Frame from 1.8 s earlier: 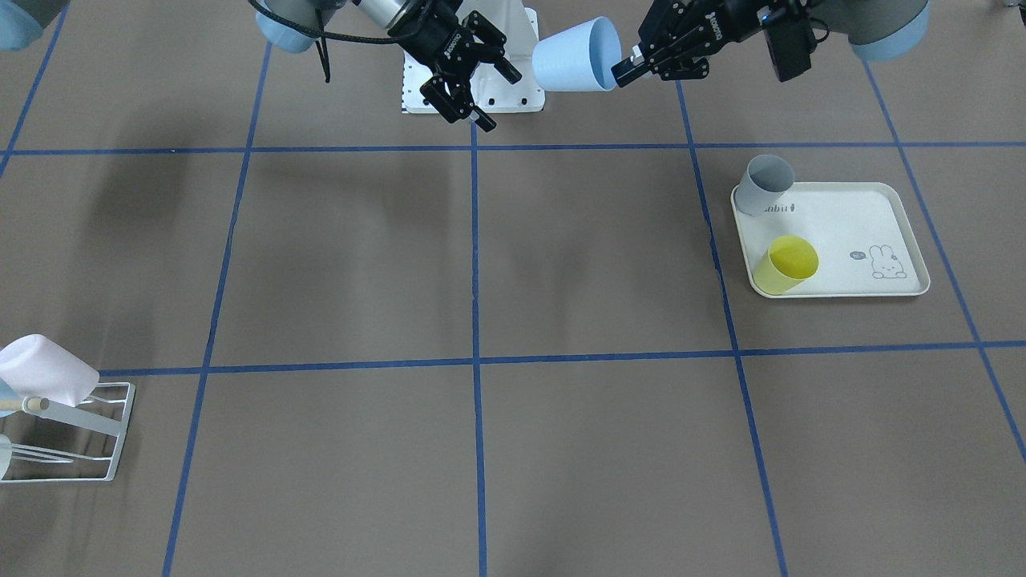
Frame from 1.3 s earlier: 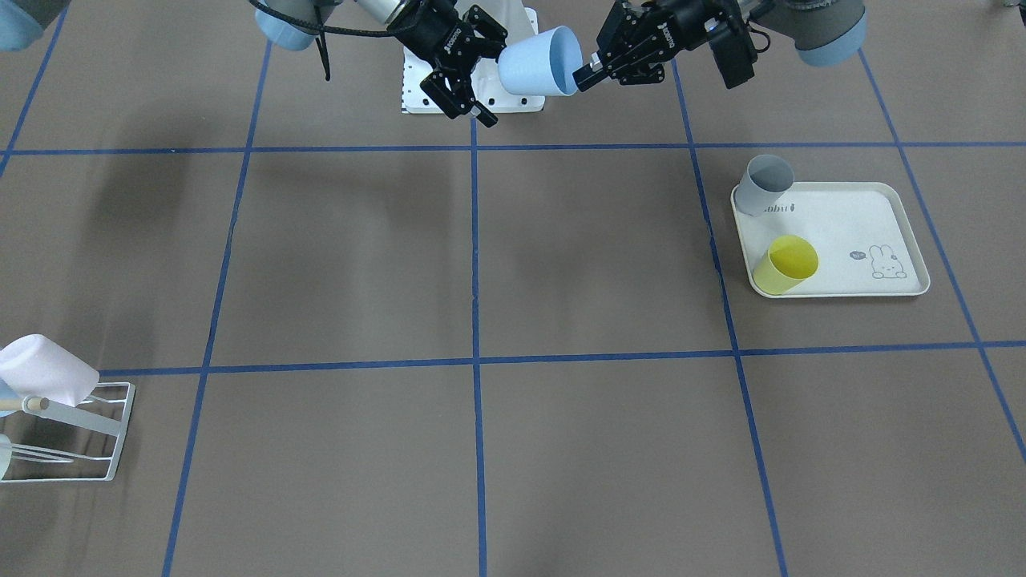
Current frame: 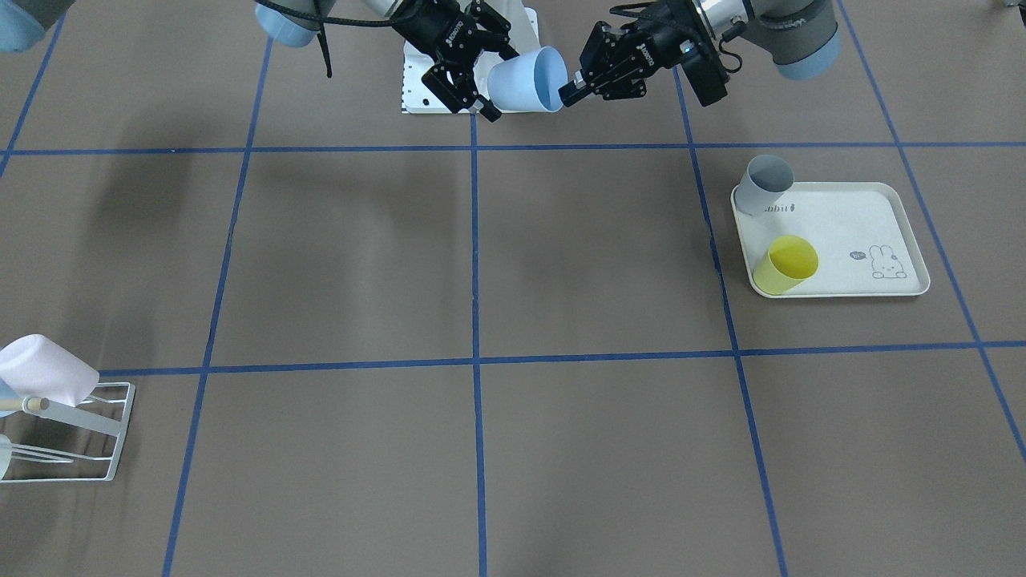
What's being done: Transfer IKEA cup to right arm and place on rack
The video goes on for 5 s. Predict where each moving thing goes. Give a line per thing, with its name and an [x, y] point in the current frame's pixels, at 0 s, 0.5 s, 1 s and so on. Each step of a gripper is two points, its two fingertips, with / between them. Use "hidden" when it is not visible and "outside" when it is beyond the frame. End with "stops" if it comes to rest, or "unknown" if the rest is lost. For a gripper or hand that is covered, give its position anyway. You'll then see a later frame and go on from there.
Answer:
light blue cup: [526, 82] [526, 82] [525, 82] [524, 82] [522, 82] [517, 88] [512, 94] [489, 112] [395, 177] [300, 242] [116, 273]
robot's left gripper: [562, 99]/[562, 98] [562, 99]/[561, 99] [560, 98]/[560, 98] [559, 98]/[558, 98] [558, 98]/[558, 97] [561, 99]/[554, 90] [586, 110]/[558, 76] [645, 138]/[613, 105] [683, 151]/[649, 120] stops
robot's right gripper: [523, 70]/[499, 115] [522, 73]/[498, 117] [522, 73]/[498, 116] [523, 72]/[500, 114] [523, 75]/[501, 114] [519, 83]/[501, 115] [515, 85]/[497, 117] [501, 106]/[480, 137] [428, 172]/[400, 199] [302, 227]/[270, 251] [108, 266]/[73, 293]

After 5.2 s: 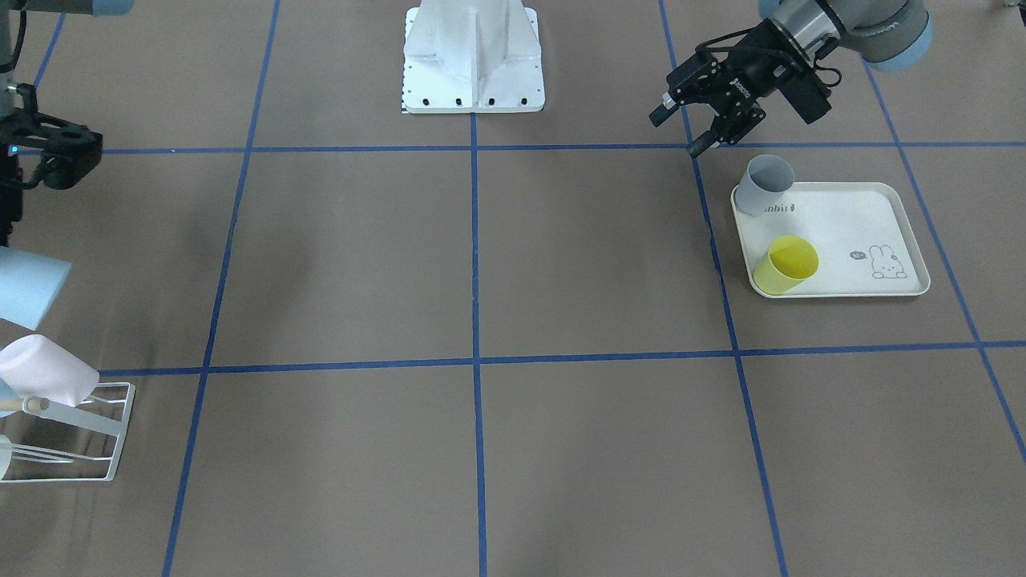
robot's left gripper: [688, 153]/[653, 123] [687, 153]/[652, 123] [686, 154]/[652, 124] [686, 154]/[652, 124] [685, 154]/[650, 123] [684, 155]/[649, 124] [683, 154]/[649, 124] [683, 154]/[648, 124] [682, 154]/[648, 124] [697, 155]/[662, 125] [812, 168]/[768, 141]
robot's right gripper: [1, 268]/outside outside outside outside outside outside outside outside outside outside outside

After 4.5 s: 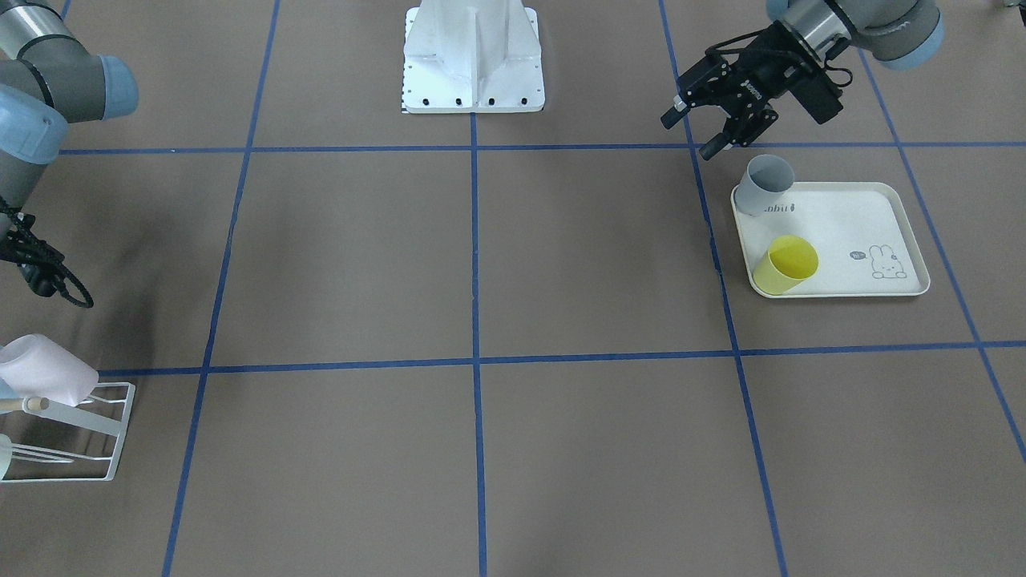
grey cup: [763, 184] [763, 184] [763, 184] [763, 184] [763, 184] [764, 177] [765, 171] [753, 159] [689, 127] [625, 95] [582, 93]
robot's left gripper: [703, 156]/[667, 126] [818, 169]/[773, 143] [865, 196]/[815, 178] [843, 198]/[794, 182] [821, 194]/[781, 182] [793, 191]/[785, 189] [787, 187]/[786, 187] [799, 162]/[798, 161] [758, 135]/[757, 135] [660, 107]/[660, 106] [594, 104]/[593, 103]
robot's right gripper: outside outside [129, 270]/[88, 311] [233, 222]/[187, 263] [251, 215]/[206, 256] [253, 215]/[208, 257] [253, 215]/[209, 257] [283, 208]/[244, 251] [375, 170]/[345, 214] [450, 136]/[430, 180] [474, 114]/[457, 158]

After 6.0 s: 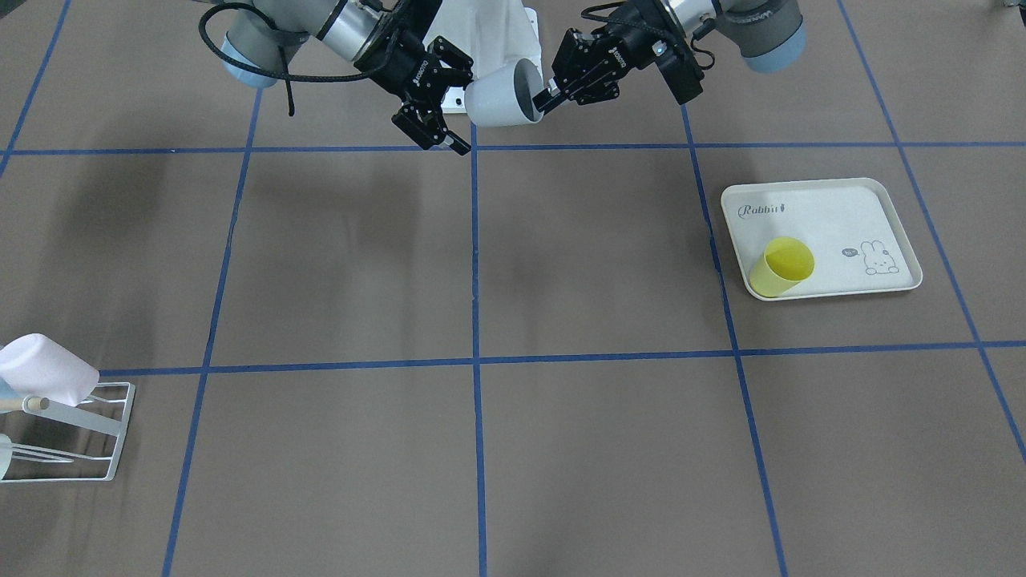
grey cup: [503, 95] [500, 97] [497, 99] [496, 102] [495, 104] [494, 106] [490, 107] [471, 127] [391, 217] [245, 286] [80, 348]
robot's left gripper: [538, 108]/[537, 107] [530, 107]/[529, 107] [529, 110]/[529, 110] [529, 113]/[528, 112] [527, 116]/[526, 115] [525, 115]/[524, 114] [543, 122]/[518, 98] [605, 149]/[572, 122] [734, 177]/[694, 154] [793, 181]/[748, 160] [795, 181]/[749, 159]
robot's right gripper: [488, 103]/[469, 149] [489, 101]/[470, 146] [489, 99]/[471, 145] [490, 98]/[473, 142] [490, 98]/[473, 142] [491, 105]/[477, 138] [488, 104]/[474, 137] [474, 127]/[457, 160] [395, 207]/[367, 236] [220, 282]/[183, 312] outside

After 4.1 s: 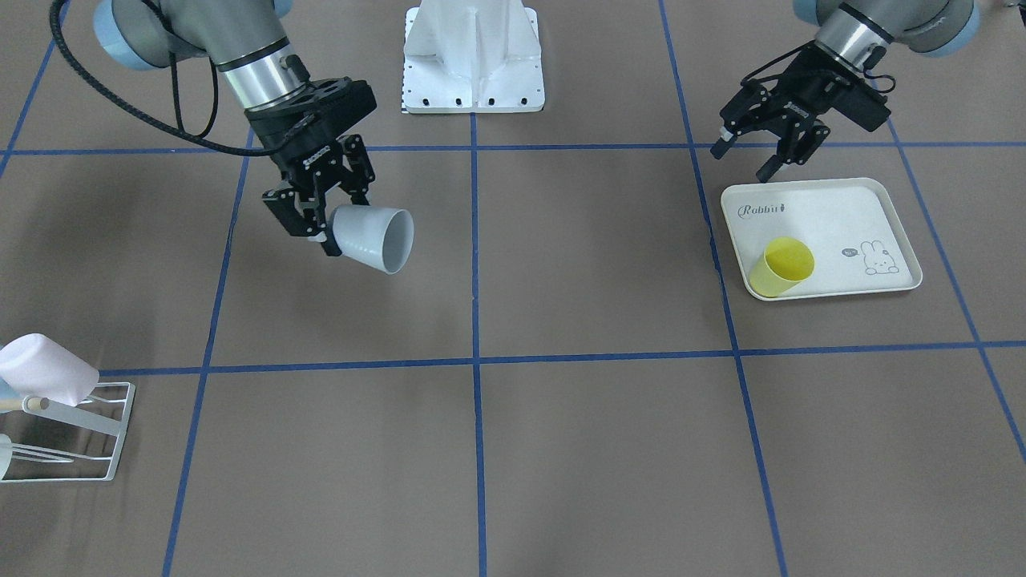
grey cup: [374, 237] [209, 299] [44, 362] hidden hidden hidden hidden hidden [29, 460] stops
robot's left gripper: [760, 180]/[718, 157] [794, 181]/[749, 160] [795, 181]/[749, 159] [795, 181]/[749, 159] [794, 181]/[749, 159] [793, 182]/[748, 160] [792, 182]/[747, 160] [792, 182]/[746, 159] [792, 182]/[746, 160] [796, 181]/[750, 159] [829, 181]/[780, 162]
robot's right gripper: [365, 226]/[334, 255] [171, 294]/[132, 326] outside outside outside outside outside outside outside outside [104, 361]/[68, 411]

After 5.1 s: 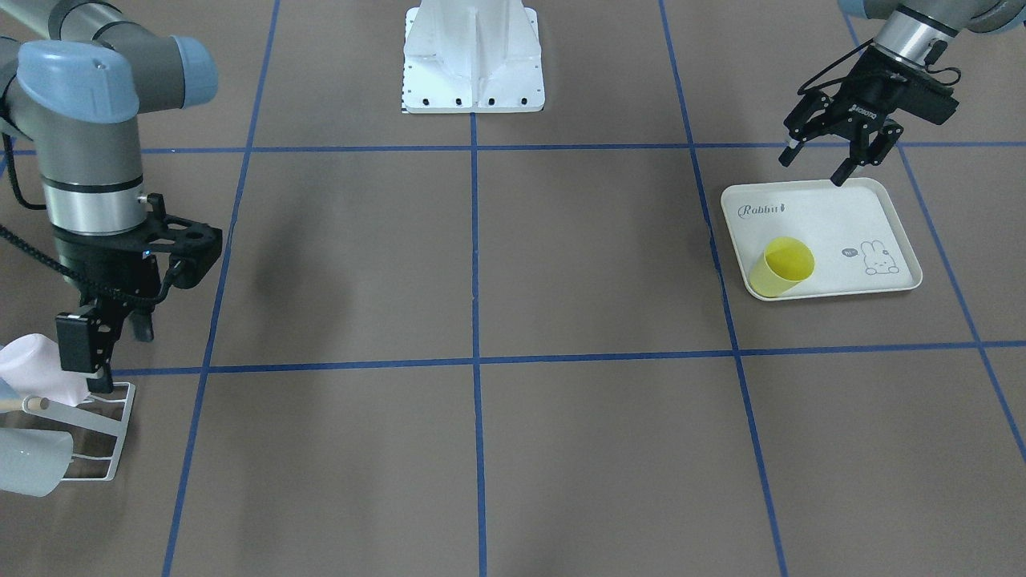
yellow cup: [782, 266] [782, 266] [782, 266] [782, 266] [782, 266] [782, 267] [781, 269] [772, 256] [754, 230] [736, 203] [655, 168]
robot's left gripper: [832, 184]/[784, 165] [836, 215]/[788, 202] [840, 237]/[792, 228] [846, 244]/[798, 236] [852, 250]/[804, 244] [838, 261]/[812, 259] [823, 270]/[804, 268] [817, 269]/[816, 269] [838, 263]/[837, 263] [807, 211]/[806, 211] [693, 169]/[692, 169]
robot's right gripper: [139, 345]/[101, 392] [291, 257]/[248, 294] [335, 220]/[292, 256] [337, 219]/[295, 254] [337, 219]/[294, 255] [335, 221]/[293, 256] [334, 221]/[291, 256] [333, 221]/[291, 256] [348, 216]/[308, 252] [404, 220]/[371, 259] [431, 224]/[402, 266]

